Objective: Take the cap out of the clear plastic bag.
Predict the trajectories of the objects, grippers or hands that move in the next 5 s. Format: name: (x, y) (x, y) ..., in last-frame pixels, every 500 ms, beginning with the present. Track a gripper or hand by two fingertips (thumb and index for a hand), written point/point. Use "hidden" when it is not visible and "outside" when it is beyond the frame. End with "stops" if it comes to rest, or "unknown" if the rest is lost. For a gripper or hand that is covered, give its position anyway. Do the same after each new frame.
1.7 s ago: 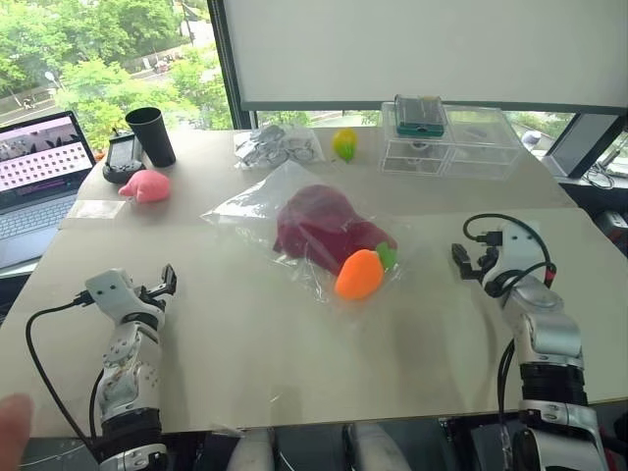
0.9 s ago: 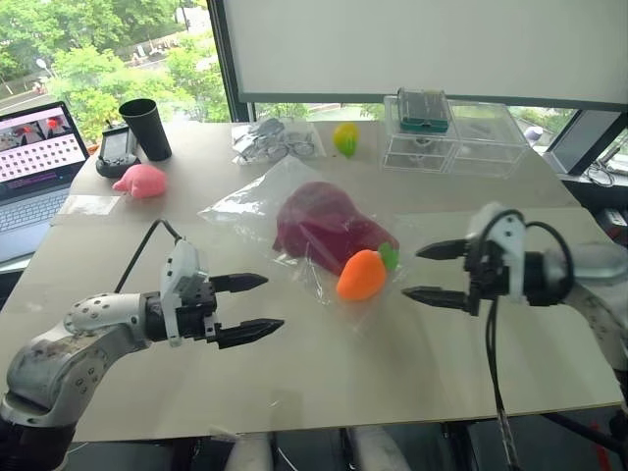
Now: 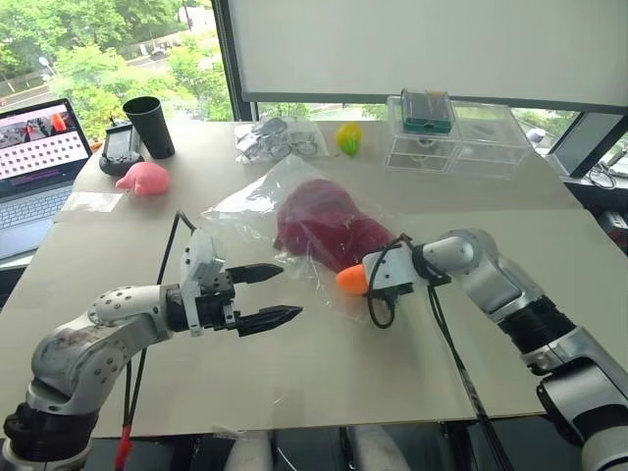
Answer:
orange toy carrot: (365, 273) (398, 234) (432, 194) hidden hidden (544, 182) (539, 169) (538, 169) (541, 170) (545, 171) (538, 170)
left gripper: (285, 269)/(303, 308) (284, 272)/(303, 311) (283, 275)/(303, 314) (283, 278)/(305, 317) (284, 280)/(307, 320) (286, 282)/(306, 322) (283, 284)/(304, 323) (279, 281)/(299, 318) (288, 262)/(304, 303) (297, 244)/(308, 288) (298, 241)/(311, 285)
right gripper: (361, 259)/(364, 287) (394, 225)/(390, 246) (427, 190)/(416, 206) (461, 212)/(451, 225) (462, 191)/(448, 206) (428, 193)/(410, 214) (415, 255)/(394, 288) (413, 273)/(391, 305) (424, 266)/(400, 297) (435, 259)/(408, 288) (431, 244)/(411, 276)
human hand: outside outside (12, 191)/(130, 88) (117, 224)/(204, 99) (113, 240)/(192, 100) outside outside outside outside outside outside

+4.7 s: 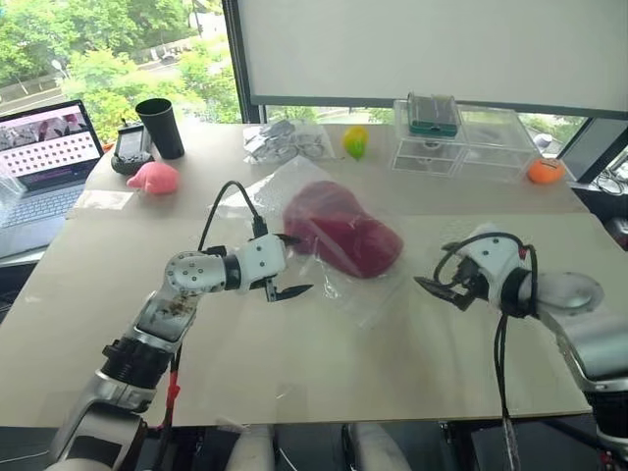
orange toy carrot: (546, 172) (533, 168) (520, 165) (515, 164) (515, 164) (523, 166) (530, 168) stops
red baseball cap: (341, 230) (333, 230) (326, 230) (319, 229) (311, 227) (300, 226) (288, 225) (282, 225) stops
clear plastic bag: (322, 235) (315, 235) (308, 235) (303, 233) (297, 226) (290, 225) (282, 225) stops
plastic bag with gray item: (5, 194) (8, 207) (11, 220) (11, 225) (10, 224) (13, 220) (16, 216) stops
left gripper: (301, 240)/(313, 285) (296, 241)/(309, 286) (290, 242)/(305, 287) (289, 243)/(306, 288) (289, 244)/(307, 288) (283, 249)/(301, 293) (277, 254)/(294, 298) (267, 259)/(285, 301) (260, 253)/(274, 296) (252, 247)/(263, 291) (253, 246)/(256, 271)
right gripper: (442, 247)/(413, 278) (423, 242)/(409, 275) (405, 237)/(406, 272) (390, 239)/(395, 268) (379, 258)/(383, 266) (351, 263)/(348, 278) (323, 267)/(313, 291) (307, 261)/(291, 294) (315, 263)/(299, 297) (323, 265)/(307, 300) (331, 273)/(315, 307)

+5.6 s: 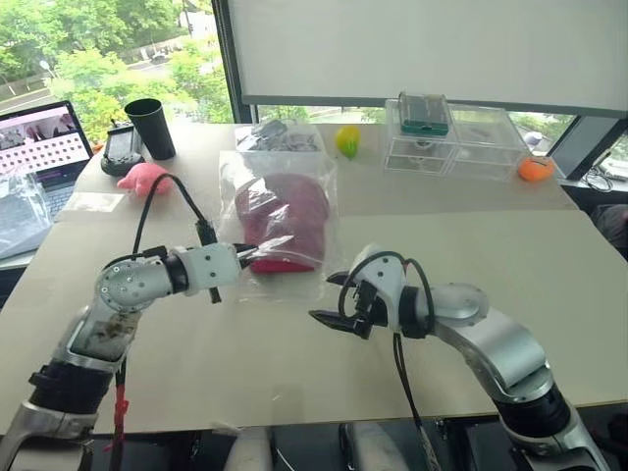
clear plastic bag: (280, 225) (280, 222) (280, 220) (279, 217) (279, 215) (280, 214) (279, 214) (281, 213) (286, 211) (286, 217) (289, 224)
left gripper: (258, 246)/(256, 256) (255, 229)/(253, 236) (266, 226)/(265, 235) (276, 222)/(275, 232) (278, 222)/(278, 232) (280, 223)/(281, 232) (280, 222)/(283, 231) (281, 227)/(284, 236) stops
right gripper: (326, 280)/(308, 312) (312, 261)/(290, 292) (304, 261)/(287, 289) (300, 257)/(290, 284) (303, 248)/(293, 279) (301, 236)/(293, 272) (287, 245)/(282, 266) (289, 242)/(285, 251) (300, 235)/(297, 242) (295, 238)/(294, 245) (300, 245)/(299, 255)

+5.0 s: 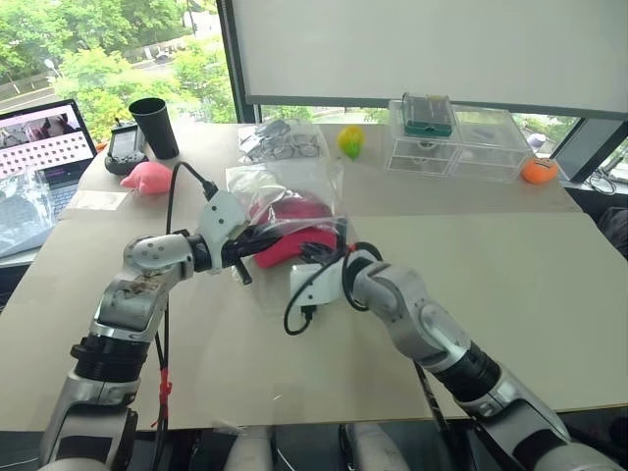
red baseball cap: (291, 230) (289, 237) (279, 251) (294, 260) (316, 256) (331, 237) (345, 218) (338, 173) (320, 173) (306, 236) (300, 242)
clear plastic bag: (289, 224) (289, 235) (281, 235) (286, 235) (293, 232) (295, 228) (297, 225) stops
left gripper: (280, 229)/(282, 236) (276, 247)/(279, 254) (276, 254)/(277, 262) (278, 251)/(278, 260) (279, 250)/(280, 259) (283, 248)/(284, 256) (286, 245)/(289, 253) (288, 243)/(292, 251) (289, 243)/(293, 251) (285, 245)/(289, 253) (275, 243)/(278, 251)
right gripper: (300, 245)/(299, 255) (297, 269)/(297, 279) (285, 287)/(286, 296) (306, 293)/(306, 304) (342, 280)/(342, 290) (378, 240)/(379, 249) (414, 199)/(416, 207) (397, 179)/(396, 187) (352, 193)/(348, 200) (322, 263)/(320, 270) (320, 282)/(318, 294)

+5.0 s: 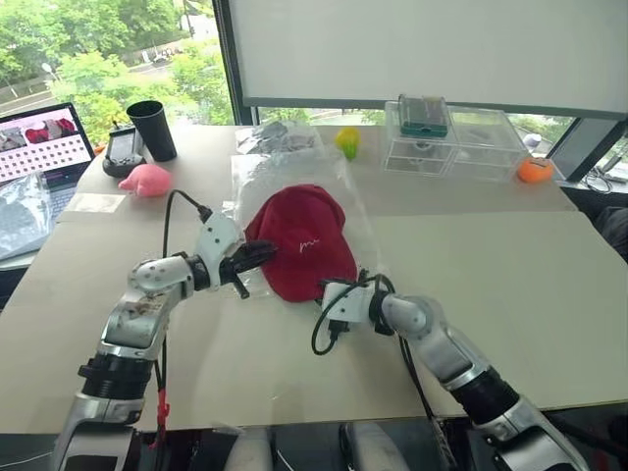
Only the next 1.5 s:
left gripper: (275, 243)/(278, 251) (232, 251)/(237, 257) (95, 260)/(105, 258) (86, 287)/(96, 285)
right gripper: (320, 282)/(318, 294) (356, 227)/(342, 247) (452, 234)/(446, 237) (455, 235)/(449, 238)
human hand: outside outside (0, 442)/(22, 355) (15, 469)/(78, 327)

